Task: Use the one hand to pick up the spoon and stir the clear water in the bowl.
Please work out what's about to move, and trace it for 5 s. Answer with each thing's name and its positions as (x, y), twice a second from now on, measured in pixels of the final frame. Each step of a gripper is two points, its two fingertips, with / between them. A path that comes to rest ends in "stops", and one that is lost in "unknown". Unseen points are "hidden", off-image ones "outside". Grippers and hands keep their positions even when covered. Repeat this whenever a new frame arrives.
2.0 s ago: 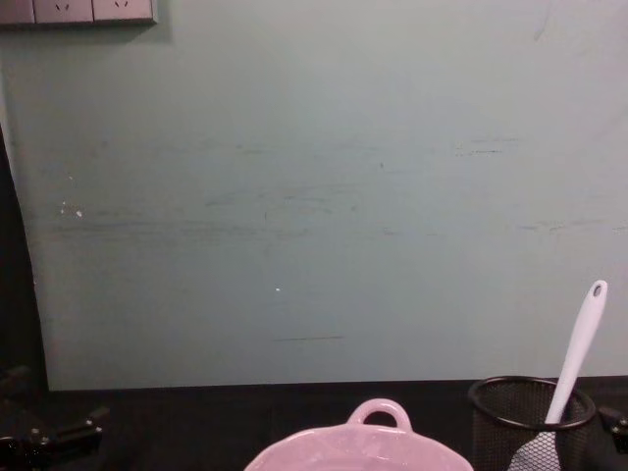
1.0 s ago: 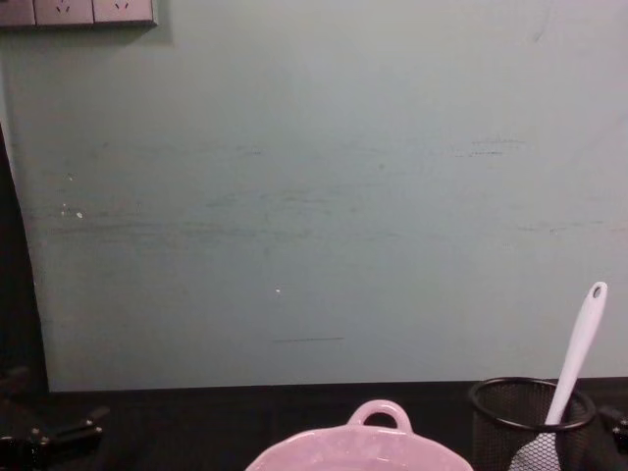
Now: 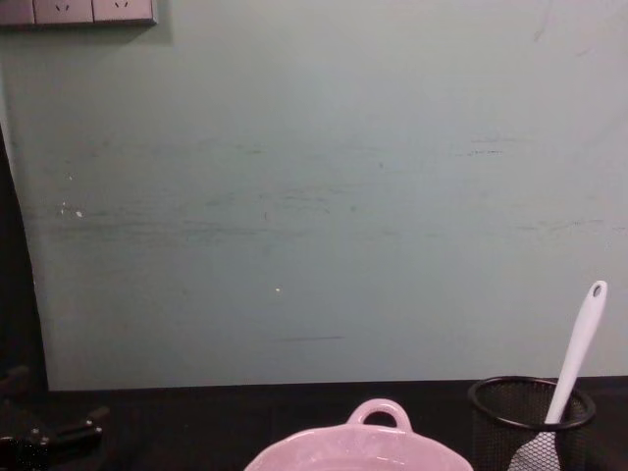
white spatula spoon: (560, 398) (560, 398) (560, 398) (560, 398) (560, 398) (560, 398) (560, 398) (564, 330) (547, 234) (438, 204) (357, 341)
robot's right gripper: outside (616, 310)/outside (578, 310)/outside (557, 309)/(608, 342) (554, 307)/(604, 340) (563, 314)/(593, 334) (580, 322)/(587, 327) (589, 277)/(596, 279) (579, 126)/(586, 128) (457, 101)/(464, 102) (356, 239)/(363, 236)

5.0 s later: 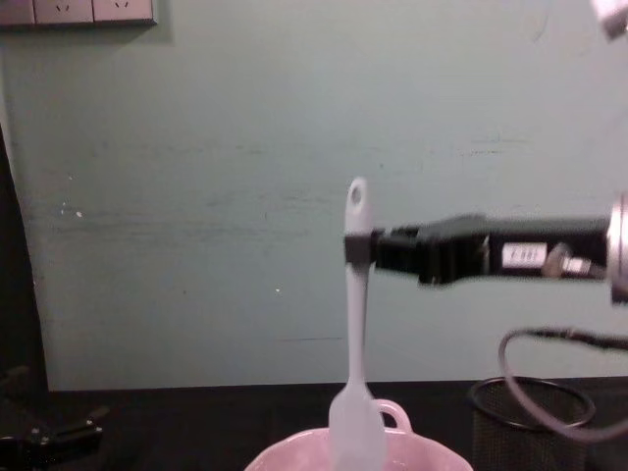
white spatula spoon: (357, 341) (318, 388) (329, 376) (366, 380) (320, 394) (317, 365) (378, 360) (337, 383) (304, 383) (361, 363) (358, 362)
robot's right gripper: (356, 239)/(363, 236) (313, 315)/(319, 310) (313, 302)/(321, 297) (364, 304)/(371, 298) (314, 322)/(322, 317) (310, 289)/(318, 285) (365, 285)/(373, 281) (336, 304)/(344, 301) (298, 306)/(306, 303) (349, 287)/(358, 283) (384, 294)/(392, 290)

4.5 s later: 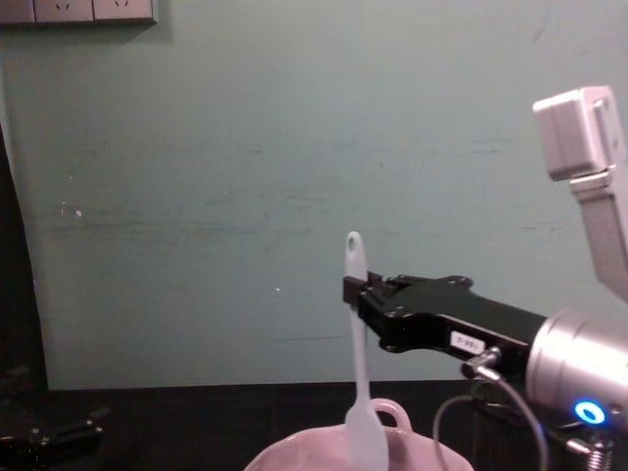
white spatula spoon: (361, 363) (358, 362) (354, 361) (350, 360) (415, 356) (369, 383) (354, 367) (372, 363) (391, 368) (332, 374) (336, 369)
robot's right gripper: (349, 287)/(358, 283) (384, 294)/(392, 290) (327, 313)/(336, 309) (345, 285)/(354, 282) (408, 274)/(417, 270) (373, 302)/(382, 299) (321, 295)/(331, 292) (380, 270)/(389, 267) (395, 292)/(404, 288) (320, 293)/(330, 290) (347, 287)/(357, 284)

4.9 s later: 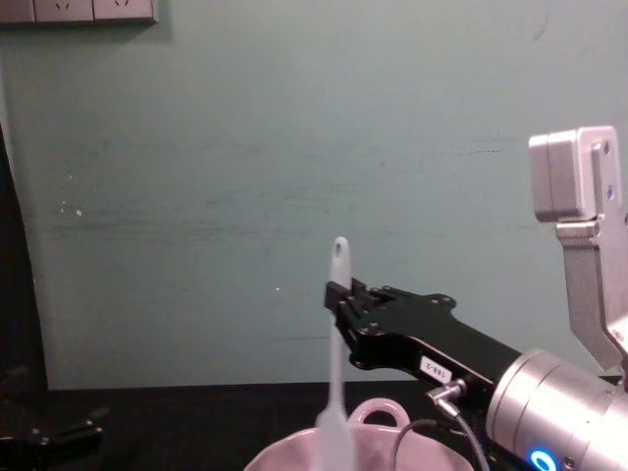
white spatula spoon: (336, 366) (337, 379) (339, 392) (354, 390) (378, 376) (398, 368) (369, 386) (349, 368) (417, 299) (539, 247) (573, 327)
robot's right gripper: (333, 291)/(342, 287) (405, 275)/(415, 272) (378, 314)/(387, 310) (304, 301)/(314, 297) (347, 291)/(357, 288) (391, 289)/(401, 286) (360, 314)/(370, 312) (339, 291)/(349, 289) (426, 189)/(435, 191) (562, 147)/(570, 152) (595, 231)/(602, 235)

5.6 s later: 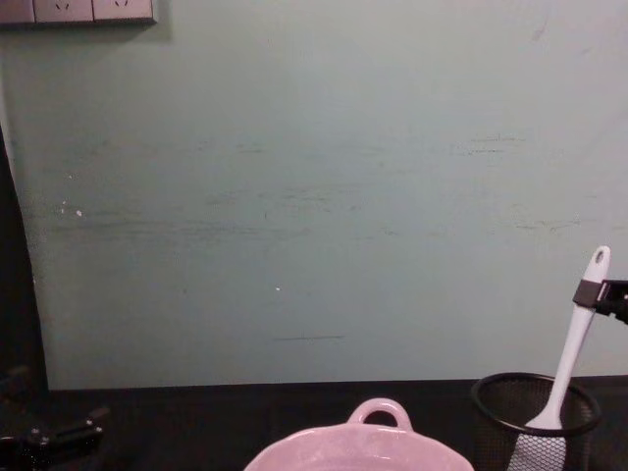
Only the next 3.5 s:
white spatula spoon: (563, 376) (564, 386) (559, 388) (563, 394) stops
robot's right gripper: (583, 291)/(590, 295) (583, 306)/(590, 310) (579, 309)/(586, 313) (565, 301)/(591, 316) (557, 307)/(613, 326) (611, 333)/outside outside outside

